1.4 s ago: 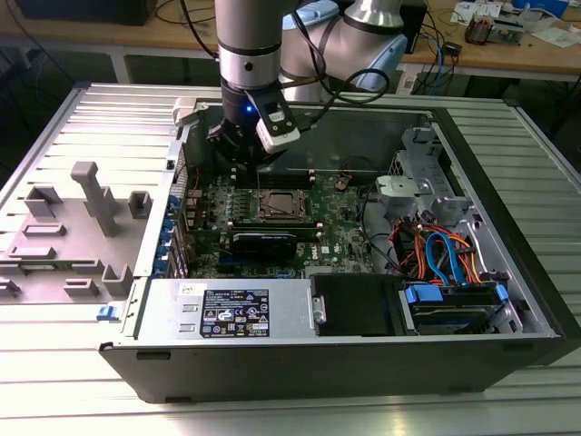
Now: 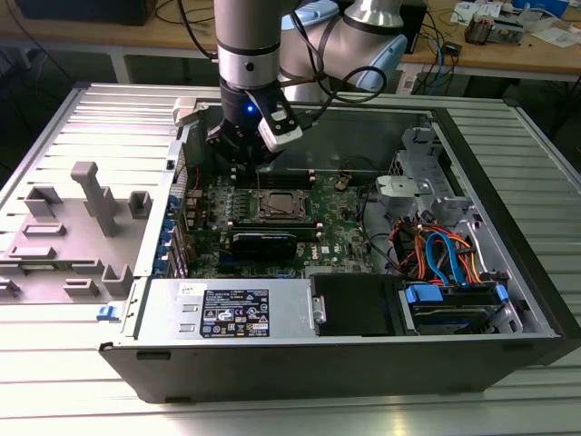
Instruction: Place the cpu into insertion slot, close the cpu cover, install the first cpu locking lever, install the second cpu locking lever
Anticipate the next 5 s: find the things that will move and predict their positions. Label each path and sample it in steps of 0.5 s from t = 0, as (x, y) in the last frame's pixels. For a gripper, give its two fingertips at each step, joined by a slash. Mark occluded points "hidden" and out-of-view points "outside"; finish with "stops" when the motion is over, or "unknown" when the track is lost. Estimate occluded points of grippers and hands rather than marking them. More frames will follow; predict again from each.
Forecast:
thin metal cpu locking lever: (259, 177) (259, 177) (259, 177) (259, 177) (259, 177) (259, 177) (259, 177) (259, 177) (270, 180) (276, 182) (276, 182)
gripper: (251, 179)/(250, 179) (251, 179)/(250, 179) (251, 179)/(250, 179) (251, 178)/(250, 178) (251, 176)/(251, 176) (251, 173)/(251, 173) (251, 170)/(251, 170) (252, 169)/(252, 169) (256, 169)/(255, 169) (266, 170)/(266, 170) (266, 170)/(266, 170)

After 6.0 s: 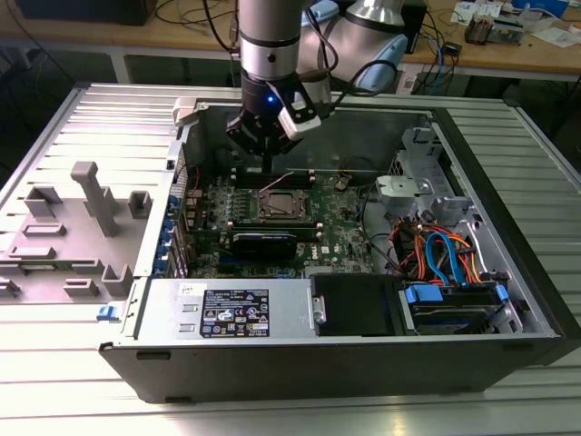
gripper: (267, 170)/(266, 170) (270, 170)/(269, 170) (271, 172)/(271, 172) (272, 174)/(272, 174) (274, 176)/(273, 176) (275, 175)/(275, 175) (277, 175)/(276, 175) (280, 176)/(279, 176) stops

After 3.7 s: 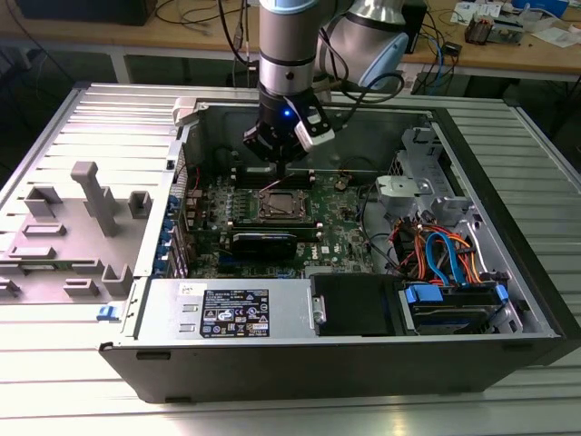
gripper: (280, 176)/(279, 176) (280, 176)/(280, 176) (281, 176)/(280, 176) (282, 177)/(282, 177) (284, 179)/(284, 179) (286, 180)/(286, 180) (288, 181)/(288, 181) (290, 183)/(290, 183) stops

